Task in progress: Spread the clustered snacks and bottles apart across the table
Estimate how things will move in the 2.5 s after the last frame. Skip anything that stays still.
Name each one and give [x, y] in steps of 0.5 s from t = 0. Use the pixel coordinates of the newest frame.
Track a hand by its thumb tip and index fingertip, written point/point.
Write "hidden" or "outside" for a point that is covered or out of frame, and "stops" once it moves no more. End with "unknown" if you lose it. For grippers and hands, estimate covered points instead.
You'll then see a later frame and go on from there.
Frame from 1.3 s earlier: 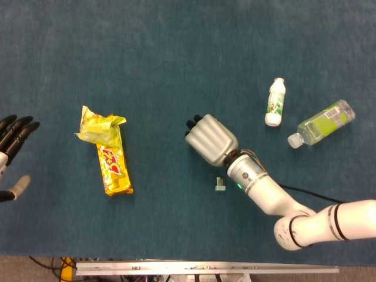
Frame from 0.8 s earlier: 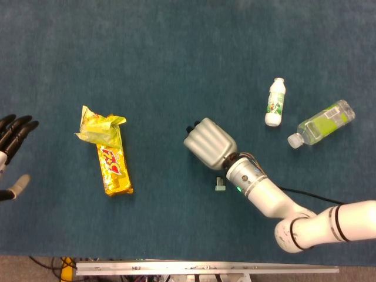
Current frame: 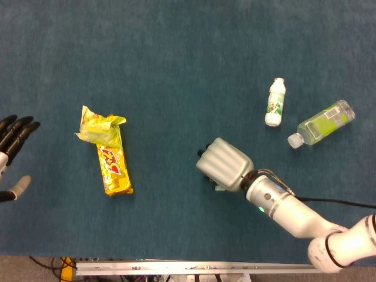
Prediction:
left robot hand: [28, 177]/[39, 124] [29, 176]/[41, 123] [19, 165]/[23, 111] [1, 158]/[0, 106] outside outside
right robot hand: [211, 175]/[203, 168] [214, 166]/[197, 150] [271, 134]/[246, 103] [344, 118]/[331, 80] outside outside

